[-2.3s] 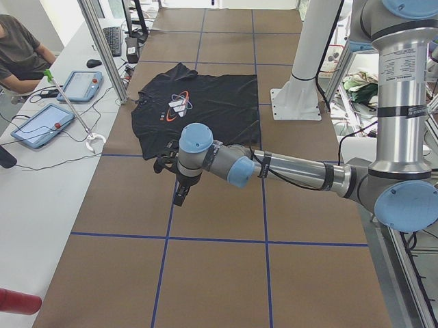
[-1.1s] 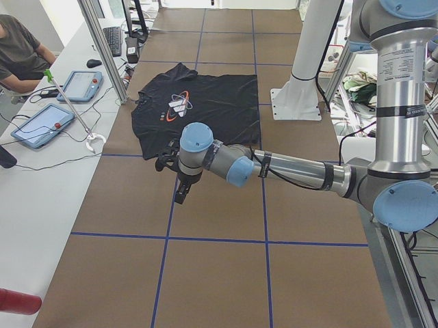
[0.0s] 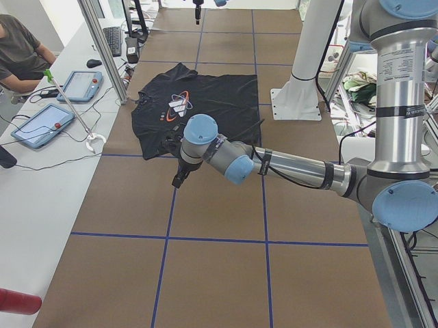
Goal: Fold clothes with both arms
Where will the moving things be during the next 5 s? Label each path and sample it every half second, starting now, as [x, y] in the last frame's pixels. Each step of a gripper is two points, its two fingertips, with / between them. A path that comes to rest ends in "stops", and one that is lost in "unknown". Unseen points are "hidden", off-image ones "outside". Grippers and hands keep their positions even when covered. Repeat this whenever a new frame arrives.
robot's right gripper: [196, 26]/[197, 20] [181, 44]/[184, 39] [178, 56]/[181, 50] [177, 61]/[180, 56] [178, 64]/[181, 59] [180, 66]/[182, 61] [181, 66]/[182, 62] [181, 64]/[181, 64] [176, 60]/[176, 60] [172, 71]/[172, 71] [169, 78]/[169, 78]

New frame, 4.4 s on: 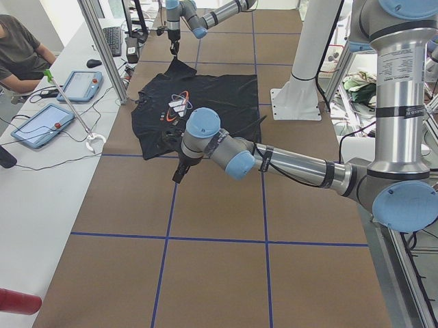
robot's left gripper: [177, 177]/[189, 158] [175, 178]/[188, 159] [167, 174]/[180, 155] [147, 151]/[160, 134] [141, 137]/[152, 123] [138, 150]/[147, 138] [139, 160]/[146, 148] [142, 160]/[147, 151] [143, 159]/[147, 152] [144, 159]/[147, 154] [142, 156]/[142, 156]
robot's right gripper: [173, 69]/[173, 69] [169, 77]/[169, 77] [170, 83]/[171, 81] [169, 80]/[173, 75] [179, 69]/[183, 64] [183, 63]/[186, 59] stops

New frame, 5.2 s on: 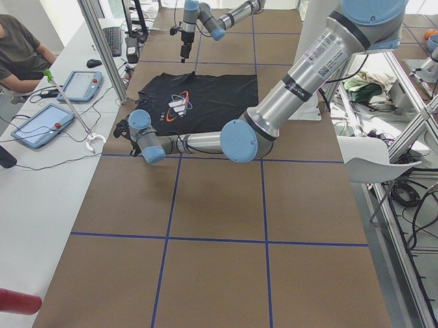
robot's left gripper: [139, 148]/[139, 148] [146, 123]/[146, 123] [156, 112]/[156, 112] [156, 110]/[156, 109] [155, 108]/[157, 100] [168, 106]/[173, 90] [175, 104]/[180, 88] [171, 101]/[176, 84] stops
robot's right gripper: [183, 63]/[186, 59] [183, 64]/[187, 59] [183, 64]/[187, 60] [183, 65]/[187, 61] [182, 67]/[187, 62] [193, 68]/[200, 65] [225, 66]/[233, 63] [241, 72]/[248, 69] [248, 75]/[254, 71] [252, 77]/[257, 73] [254, 78]/[258, 74]

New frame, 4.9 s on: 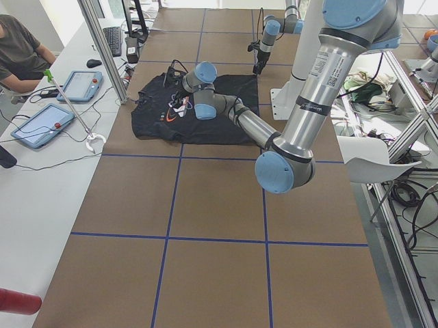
black printed T-shirt: [197, 109] [197, 109] [198, 109] [199, 108] [202, 107] [205, 105] stops
robot's left gripper: [172, 104]/[176, 87] [172, 104]/[176, 87] [174, 103]/[177, 86] [201, 108]/[202, 90] [235, 130]/[232, 114] [256, 136]/[252, 122] [262, 137]/[259, 126] [263, 139]/[259, 128] [262, 140]/[259, 131] [261, 138]/[260, 134] [262, 131]/[262, 131]
robot's right gripper: [254, 78]/[258, 74] [255, 77]/[256, 76] [256, 75]/[256, 75] [258, 68]/[258, 68] [262, 66]/[262, 66] stops

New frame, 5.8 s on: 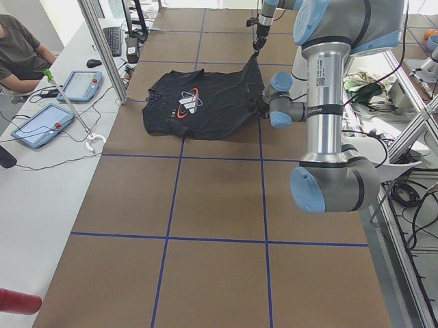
black printed T-shirt: [203, 102] [189, 102] [185, 102] [182, 102] [179, 103] [178, 103] stops
robot's left gripper: [243, 105]/[243, 105] [211, 106]/[211, 105] [189, 110]/[189, 110] [166, 114]/[166, 114] [155, 122]/[155, 122] [151, 123]/[151, 123] [149, 126]/[149, 126] [147, 129]/[147, 125] [144, 128]/[145, 114] [144, 124]/[145, 110] [144, 124]/[145, 109]
robot's right gripper: [247, 52]/[247, 52] [226, 48]/[226, 48] [209, 46]/[209, 46] [190, 49]/[190, 49] [178, 52]/[178, 52] [172, 58]/[172, 58] [169, 61]/[169, 61] [167, 64]/[169, 63] [168, 66]/[176, 63] [193, 71]/[201, 68] [200, 73]/[206, 71]

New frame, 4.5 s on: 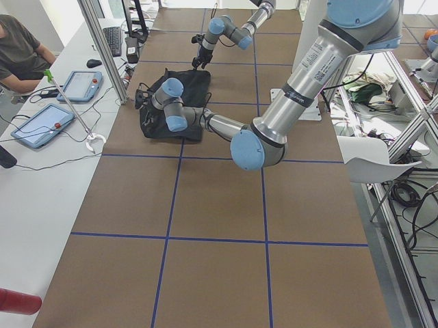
black printed T-shirt: [177, 105] [177, 105] [177, 105] [182, 104] [189, 102] [201, 99] [214, 96] stops
robot's left gripper: [144, 124]/[145, 110] [144, 124]/[145, 109] [144, 123]/[145, 109] [144, 124]/[145, 109] [145, 123]/[146, 109] [147, 122]/[148, 107] [151, 119]/[152, 105] [172, 118]/[173, 103] [194, 124]/[194, 111] [202, 134]/[201, 124] [202, 134]/[202, 126]
robot's right gripper: [194, 71]/[201, 68] [200, 73]/[206, 71] [202, 74]/[206, 73] [205, 72]/[205, 72] [222, 71]/[222, 71] [250, 70]/[250, 70] [265, 73]/[268, 71] [256, 64]/[266, 59] [240, 52]/[251, 47] [234, 48]/[244, 44] [233, 48]/[244, 44]

